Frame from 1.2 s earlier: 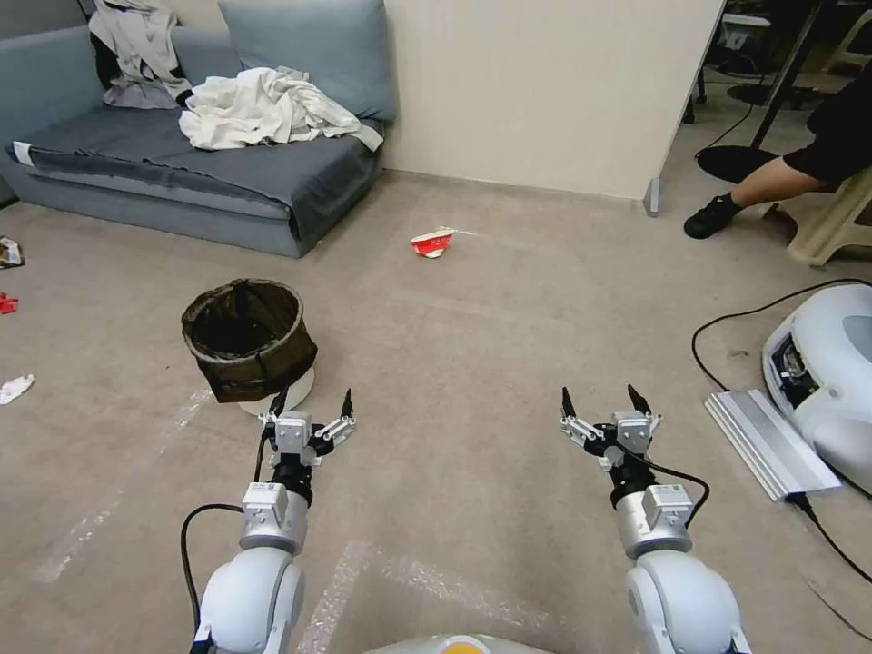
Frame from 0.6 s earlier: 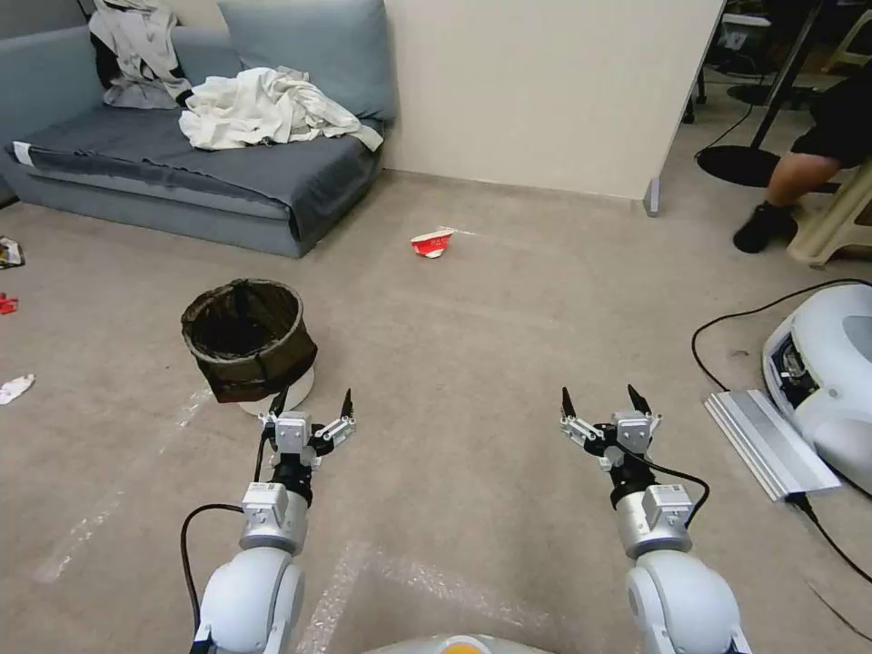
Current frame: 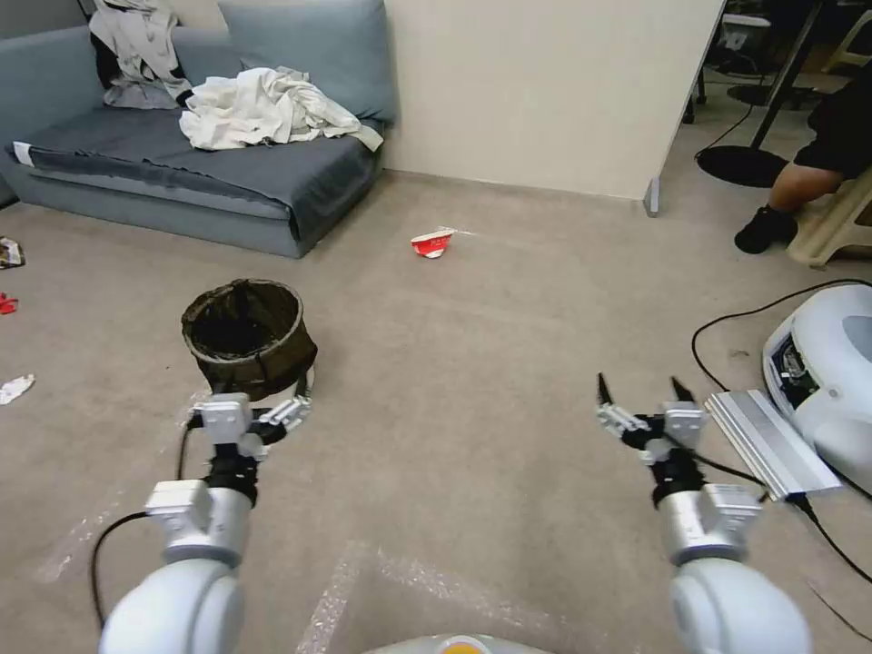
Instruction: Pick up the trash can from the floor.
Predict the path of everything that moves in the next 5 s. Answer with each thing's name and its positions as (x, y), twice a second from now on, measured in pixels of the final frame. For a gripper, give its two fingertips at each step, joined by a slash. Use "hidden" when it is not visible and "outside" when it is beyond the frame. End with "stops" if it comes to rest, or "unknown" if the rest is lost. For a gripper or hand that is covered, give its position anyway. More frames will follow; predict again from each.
trash can with black liner: (252, 346) (252, 346) (271, 340) (294, 334) (334, 325) (370, 318) (386, 317) (384, 328) (376, 363) (370, 401) (368, 417)
robot's left gripper: (235, 369)/(307, 365) (206, 359)/(286, 353) (191, 373)/(272, 368) (188, 376)/(271, 371) (186, 377)/(269, 371) (185, 376)/(268, 370) (181, 374)/(265, 368) (179, 374)/(264, 368) (177, 375)/(262, 369) (177, 376)/(260, 369) (222, 394)/(289, 381)
robot's right gripper: (675, 373)/(602, 369) (750, 357)/(660, 346) (725, 349)/(643, 341) (724, 346)/(642, 339) (724, 346)/(641, 338) (726, 341)/(642, 335) (717, 339)/(635, 336) (713, 340)/(632, 337) (710, 340)/(629, 338) stops

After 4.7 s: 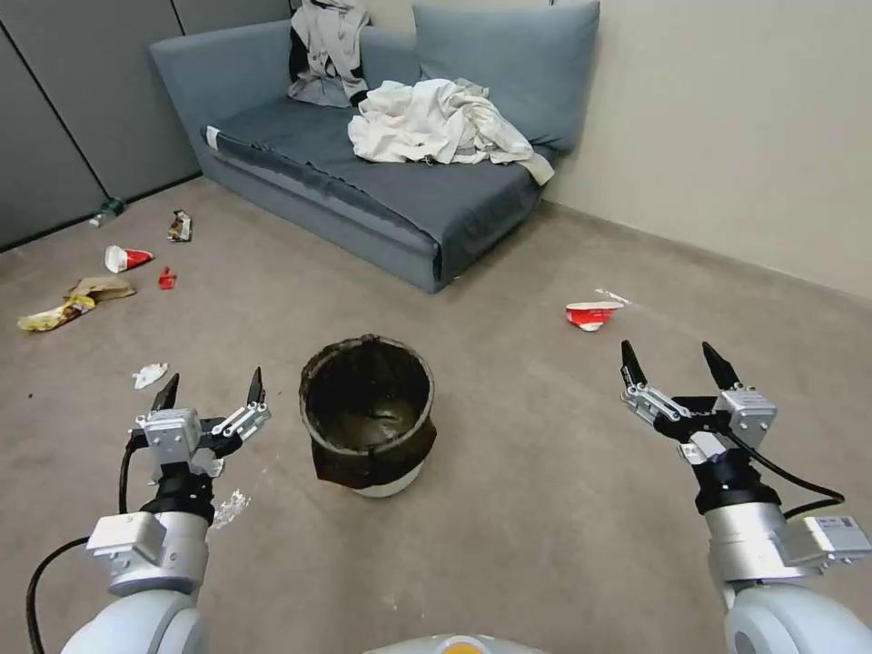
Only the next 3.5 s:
trash can with black liner: (368, 417) (368, 417) (368, 417) (368, 417) (370, 421) (367, 420) (366, 393) (369, 382)
robot's left gripper: (178, 375)/(260, 367) (240, 406)/(301, 392) (275, 410)/(327, 393) (297, 417)/(335, 405) (307, 417)/(321, 412) (309, 410)/(312, 409) (298, 375)/(301, 373) (300, 372)/(304, 370)
robot's right gripper: (710, 338)/(629, 336) (713, 334)/(630, 334) (727, 335)/(641, 334) (734, 337)/(647, 335) (734, 337)/(647, 335) (731, 338)/(645, 337) stops

